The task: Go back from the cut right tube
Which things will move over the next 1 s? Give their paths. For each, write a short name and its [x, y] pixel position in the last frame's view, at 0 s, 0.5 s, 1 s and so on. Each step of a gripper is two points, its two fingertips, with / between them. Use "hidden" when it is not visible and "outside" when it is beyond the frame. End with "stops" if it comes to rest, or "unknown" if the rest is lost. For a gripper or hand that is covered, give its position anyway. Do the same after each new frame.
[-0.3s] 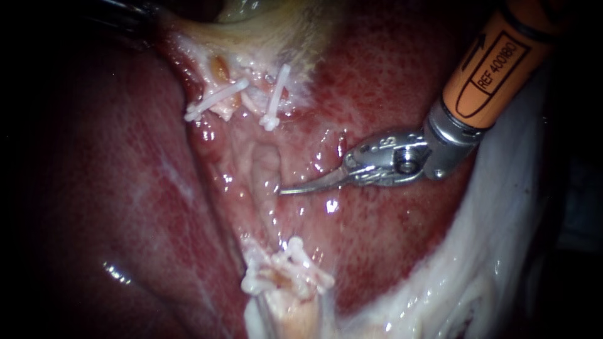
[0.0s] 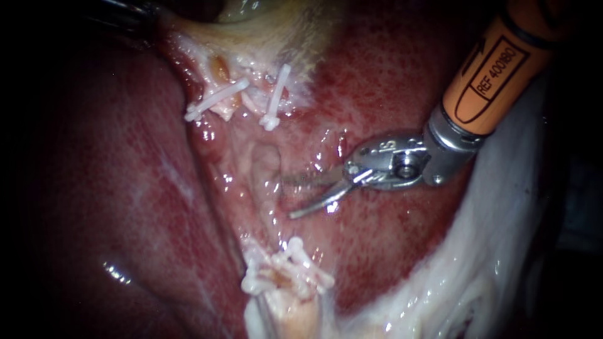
right gripper: [276, 178]/[289, 216] [272, 165]/[280, 206] [345, 172]/[351, 228]

